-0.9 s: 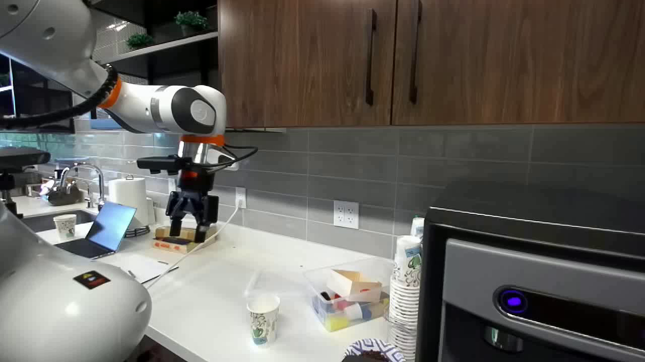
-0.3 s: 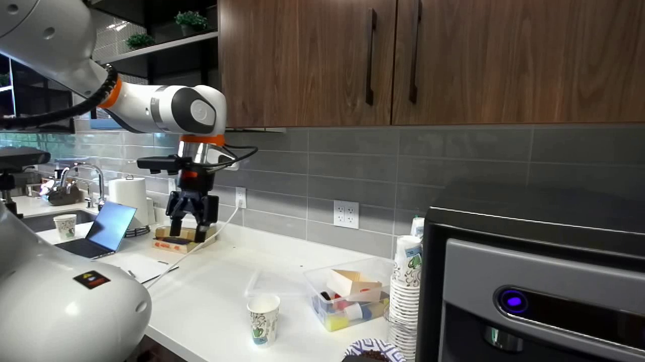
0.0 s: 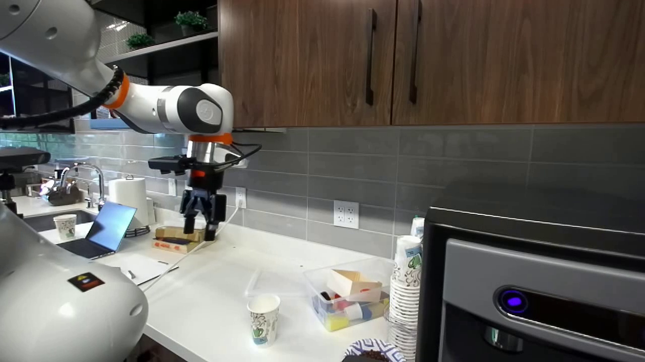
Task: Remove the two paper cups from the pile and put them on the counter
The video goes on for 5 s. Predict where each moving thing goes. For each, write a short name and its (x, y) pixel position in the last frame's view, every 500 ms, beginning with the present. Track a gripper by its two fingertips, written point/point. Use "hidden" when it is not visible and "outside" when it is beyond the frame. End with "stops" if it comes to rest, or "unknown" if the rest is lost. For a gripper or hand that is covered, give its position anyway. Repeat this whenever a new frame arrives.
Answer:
two nested patterned paper cups: (408, 264) (408, 264) (408, 264) (408, 264) (408, 264) (408, 264) (408, 264) (408, 264) (409, 264) (409, 259) (404, 243)
gripper: (210, 241)/(190, 235) (257, 228)/(245, 217) (317, 205)/(309, 190) (369, 200)/(364, 182) (392, 218)/(396, 197) (391, 238)/(399, 218) (397, 250)/(407, 230) (400, 256)/(409, 240) (405, 249)/(408, 243) (407, 243)/(408, 241) (401, 224)/(402, 222)

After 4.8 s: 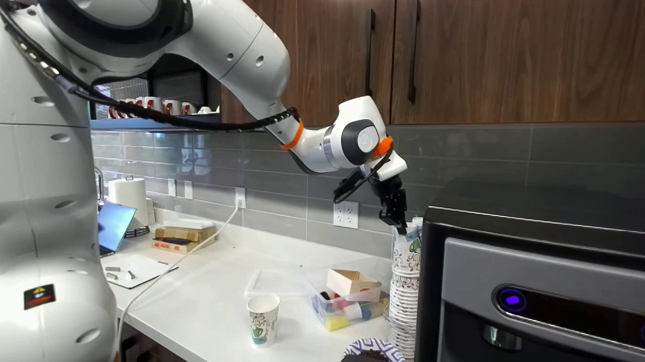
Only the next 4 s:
two nested patterned paper cups: (407, 251) (400, 230) (362, 217) (320, 211) (273, 228) (232, 249) (217, 283) (230, 301) (241, 305)
gripper: (404, 233)/(405, 231) (391, 211)/(392, 209) (357, 189)/(358, 187) (312, 195)/(312, 194) (270, 213)/(271, 211) (236, 233)/(236, 231) (222, 269)/(222, 267) (236, 283)/(235, 281) (247, 281)/(242, 270)

